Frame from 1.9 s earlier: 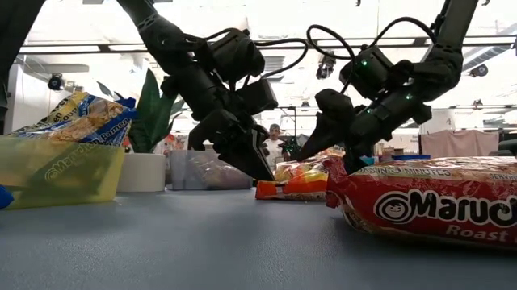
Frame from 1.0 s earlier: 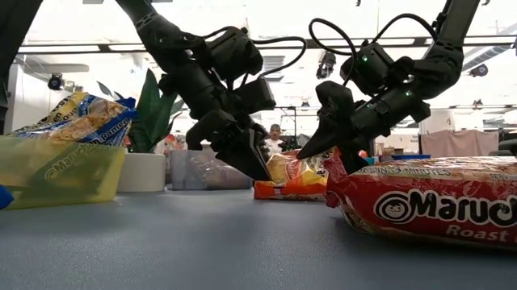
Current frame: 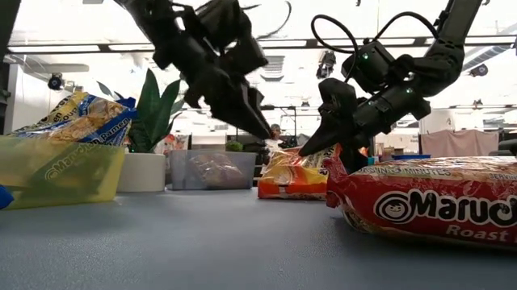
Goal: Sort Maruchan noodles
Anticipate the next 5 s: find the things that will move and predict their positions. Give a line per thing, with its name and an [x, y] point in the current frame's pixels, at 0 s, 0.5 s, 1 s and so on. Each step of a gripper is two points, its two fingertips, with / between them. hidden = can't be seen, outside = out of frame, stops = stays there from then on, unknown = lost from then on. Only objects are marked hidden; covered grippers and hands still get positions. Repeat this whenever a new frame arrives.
orange ramen packet: [301, 172] [313, 124] [334, 115] [343, 134] [341, 148] stops
robot's left gripper: [272, 138]/[267, 138] [253, 69]/[247, 65] [250, 52]/[245, 47] [250, 52]/[245, 46] [252, 49]/[247, 44] stops
robot's right gripper: [302, 159]/[306, 168] [313, 110]/[315, 118] [331, 95]/[331, 98] [341, 116]/[341, 117] [338, 141]/[337, 142] [337, 154]/[337, 154] [337, 130]/[338, 132] [330, 78]/[332, 86] [354, 66]/[354, 75] [421, 70]/[424, 79] outside

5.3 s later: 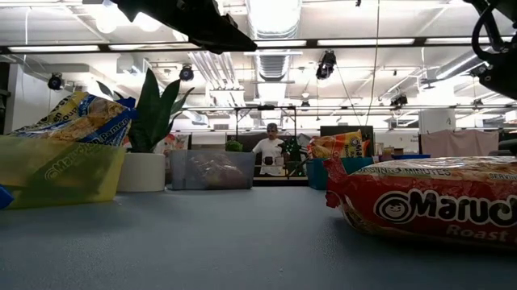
red ramen packet: hidden hidden [343, 179] [343, 179] [343, 179] [346, 180] [348, 181] [344, 180] [336, 178] [328, 176] [302, 143]
robot's left gripper: [254, 47]/[248, 43] [254, 46]/[249, 42] [254, 47]/[249, 42] [265, 104]/[261, 100] [298, 145]/[295, 143] [300, 167]/[299, 166] [297, 196]/[296, 196] [297, 196]/[296, 196] [296, 196]/[296, 196] [292, 186]/[291, 185] [256, 87]/[255, 86]
robot's right gripper: outside outside [369, 68]/[369, 71] [360, 125]/[361, 129] [364, 148]/[366, 152] [367, 157]/[376, 169] [360, 151]/[373, 172] [346, 160]/[355, 187] [327, 157]/[333, 184] [326, 161]/[328, 172] [305, 128]/[306, 139]

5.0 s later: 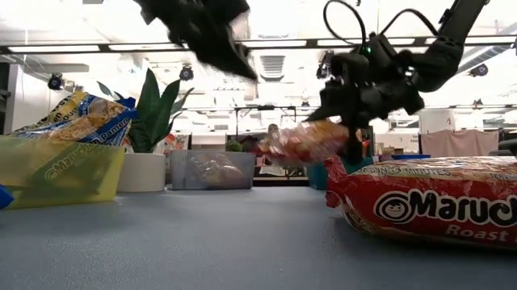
red ramen packet: [302, 143] [270, 112] [253, 114] [237, 122] [225, 130] [209, 134] [204, 159] [204, 164] stops
robot's left gripper: [256, 87]/[255, 86] [228, 24]/[226, 23] [216, 40]/[216, 40] [207, 41]/[207, 41] [203, 45]/[204, 45] [203, 38]/[203, 38] [203, 39]/[203, 39] [203, 39]/[203, 39] [202, 40]/[203, 40] [203, 39]/[204, 39] [200, 46]/[200, 46]
robot's right gripper: [305, 128]/[306, 139] [272, 94]/[274, 101] [259, 81]/[263, 85] [233, 109]/[238, 112] [224, 117]/[228, 120] [209, 118]/[214, 121] [204, 126]/[211, 130] [209, 126]/[216, 130] [226, 148]/[226, 148] [190, 127]/[190, 127] [220, 111]/[220, 111]

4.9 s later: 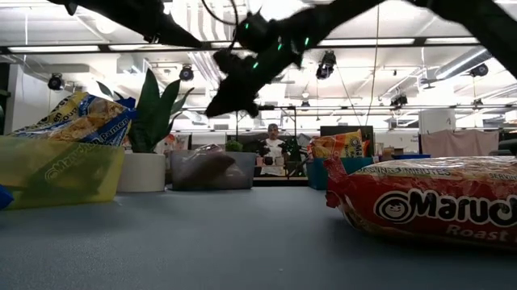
blue ramen packet: [3, 197] [3, 197] [3, 197] [3, 197] [3, 197] [2, 198] [4, 194] [45, 161] [107, 71] [63, 39] [26, 67]
robot's left gripper: [201, 45]/[201, 45] [205, 30]/[204, 29] outside [26, 78]/[16, 71] [12, 151]/outside outside outside [108, 140]/[107, 140] [129, 15]/[129, 15] outside [10, 35]/[10, 35]
robot's right gripper: [205, 115]/[205, 116] [293, 91]/[293, 91] [406, 92]/[406, 93] [396, 35]/[396, 36] [399, 37]/[399, 38] [400, 48]/[399, 49] [399, 48]/[398, 48] [398, 47]/[397, 47] [387, 38]/[386, 39] [384, 37]/[383, 38] [374, 44]/[373, 44]

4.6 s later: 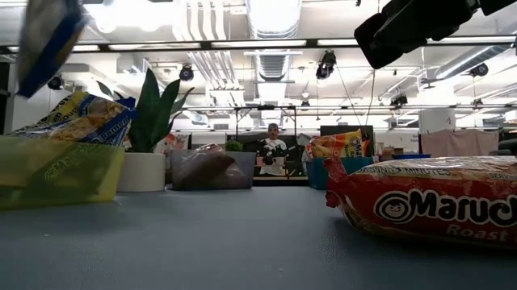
blue ramen packet: [48, 36] [20, 75] [6, 102] [13, 110] [20, 118] stops
robot's left gripper: outside outside [6, 69]/[6, 69] [23, 85]/[19, 85] [66, 97]/[53, 104] [68, 82]/[43, 90] [51, 41]/[34, 39] [49, 53]/[43, 52] [37, 68]/[29, 65] [20, 92]/[5, 88] [16, 100]/[8, 100]
robot's right gripper: [384, 37]/[383, 38] [372, 44]/[372, 45] [369, 41]/[369, 41] stops

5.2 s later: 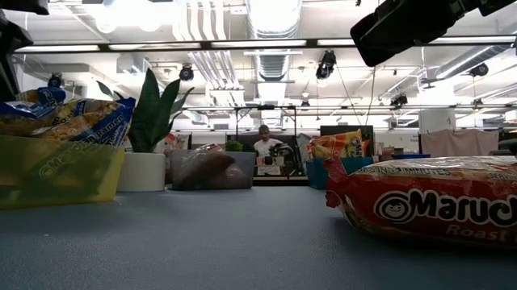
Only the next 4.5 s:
blue ramen packet: [22, 118] [22, 119] [21, 118] [19, 119] [15, 120] [11, 119] [7, 118] stops
robot's left gripper: [15, 103]/[10, 103] [13, 106]/[13, 106] [22, 76]/[22, 76] [22, 79]/[22, 79] outside outside [21, 81]/[21, 81] [6, 97]/[6, 97] [74, 37]/[74, 37] [121, 12]/[121, 12]
robot's right gripper: [369, 42]/[368, 42] [366, 37]/[365, 37] [366, 37]/[365, 37] [370, 47]/[369, 48] [366, 42]/[366, 43] [366, 42]/[366, 43] [366, 42]/[366, 43] [366, 44]/[366, 44] [362, 36]/[362, 36] [347, 36]/[347, 37]

